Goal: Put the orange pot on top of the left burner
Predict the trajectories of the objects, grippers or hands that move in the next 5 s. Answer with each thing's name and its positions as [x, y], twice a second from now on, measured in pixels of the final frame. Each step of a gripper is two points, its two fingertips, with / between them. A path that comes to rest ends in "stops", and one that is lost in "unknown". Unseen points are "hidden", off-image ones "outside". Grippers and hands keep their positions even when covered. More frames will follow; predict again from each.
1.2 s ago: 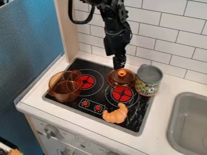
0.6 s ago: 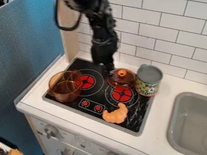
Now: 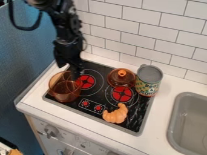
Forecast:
orange transparent pot: [65, 86] [65, 86] [65, 86] [65, 86] [66, 83] [73, 75] [80, 67] [87, 59] [86, 59] [84, 61] [82, 62]
robot gripper: [60, 67]/[74, 80] [62, 76]/[75, 88] [68, 85]/[81, 96] [71, 90]/[79, 100] [73, 94]/[75, 98] [77, 86]/[79, 90] [81, 78]/[82, 82] [85, 71]/[86, 75] [85, 72]/[86, 76] [84, 75]/[85, 79] [83, 77]/[84, 81]

